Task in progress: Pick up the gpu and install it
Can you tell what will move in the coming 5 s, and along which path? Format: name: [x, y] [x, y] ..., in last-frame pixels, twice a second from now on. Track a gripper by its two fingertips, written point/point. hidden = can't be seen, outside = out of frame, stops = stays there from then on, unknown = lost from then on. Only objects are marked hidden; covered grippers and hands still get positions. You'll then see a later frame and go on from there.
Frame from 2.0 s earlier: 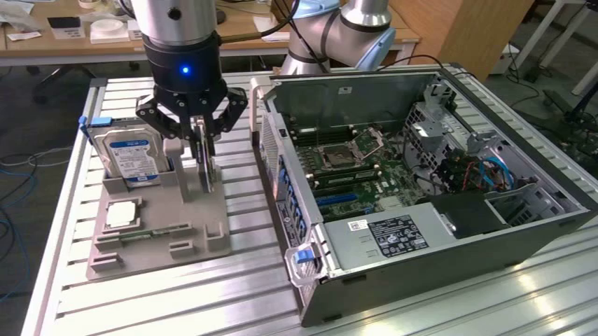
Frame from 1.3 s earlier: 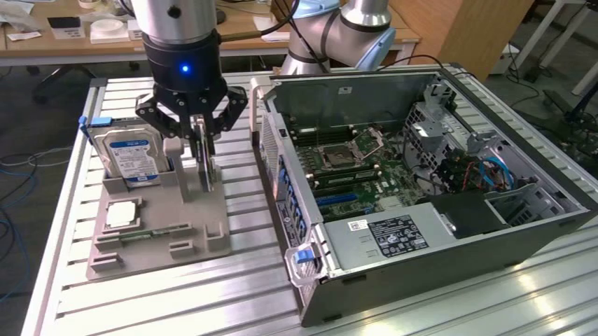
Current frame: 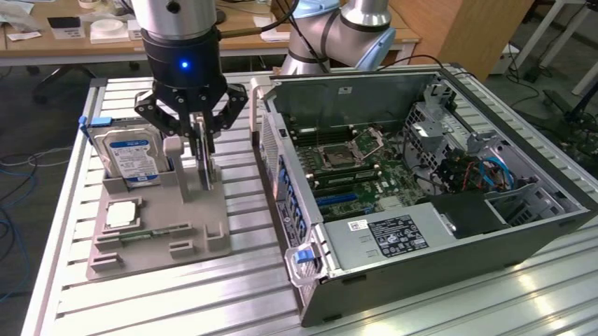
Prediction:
graphics card: [203, 152] [202, 151] [202, 150] [202, 148] [201, 146] [201, 144] [201, 142] [200, 138] [200, 133] [199, 129] [199, 125]
black two-finger gripper: [193, 155]/[212, 152] [193, 154]/[212, 151] [193, 152]/[212, 150] [193, 151]/[211, 149] [192, 149]/[211, 147] [192, 148]/[211, 146] [192, 146]/[211, 144] [191, 142]/[211, 140] [190, 138]/[210, 136] [190, 133]/[209, 132] [189, 131]/[209, 129]

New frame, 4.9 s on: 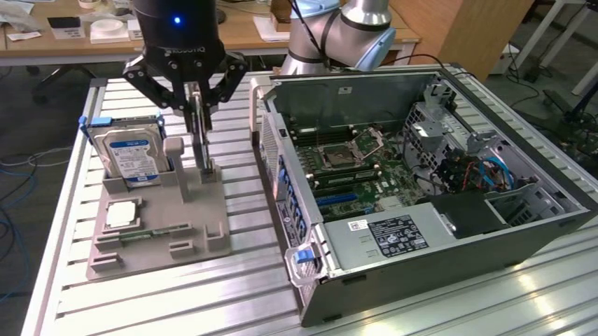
graphics card: [199, 126] [198, 123] [198, 120] [197, 117] [196, 110] [195, 102] [193, 92] [198, 89] [204, 87] [211, 85] [217, 83]
black two-finger gripper: [189, 132]/[209, 130] [189, 130]/[209, 128] [188, 127]/[209, 125] [187, 123]/[208, 121] [186, 117]/[208, 116] [185, 111]/[207, 109] [183, 102]/[206, 101] [188, 99]/[210, 98] [194, 98]/[216, 96] [201, 96]/[222, 95] [207, 95]/[228, 94]

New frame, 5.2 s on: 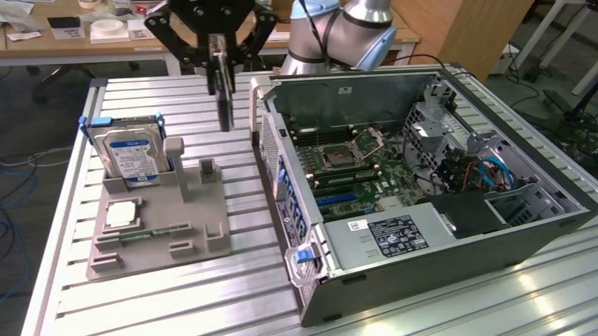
graphics card: [222, 83] [240, 82] [255, 82] [266, 81] [276, 81] [286, 81] [294, 81] [299, 81] stops
black two-finger gripper: [212, 94]/[233, 93] [229, 94]/[250, 93] [243, 93]/[264, 92] [254, 92]/[275, 91] [265, 92]/[285, 91] [275, 91]/[294, 91] [282, 91]/[302, 90] [288, 91]/[307, 90] stops

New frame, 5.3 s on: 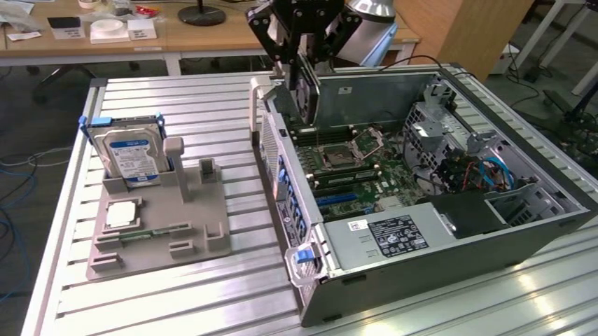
graphics card: [305, 81] [312, 81] [319, 80] [326, 80] [332, 79] [338, 79] [344, 79] [351, 78] [362, 78] [372, 77] [380, 77]
black two-finger gripper: [293, 91]/[313, 90] [300, 90]/[319, 89] [306, 89]/[326, 88] [313, 89]/[333, 88] [320, 89]/[340, 88] [326, 88]/[345, 87] [331, 88]/[351, 87] [338, 88]/[358, 87] [349, 87]/[369, 86] [358, 86]/[378, 86] [367, 86]/[386, 85]

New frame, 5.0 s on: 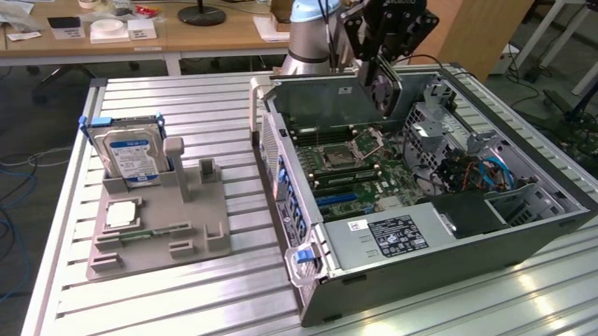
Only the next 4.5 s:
graphics card: [380, 77] [391, 77] [403, 76] [412, 76] stops
black two-finger gripper: [367, 86]/[386, 85] [379, 85]/[398, 84] [392, 85]/[409, 84] [401, 84]/[419, 83] stops

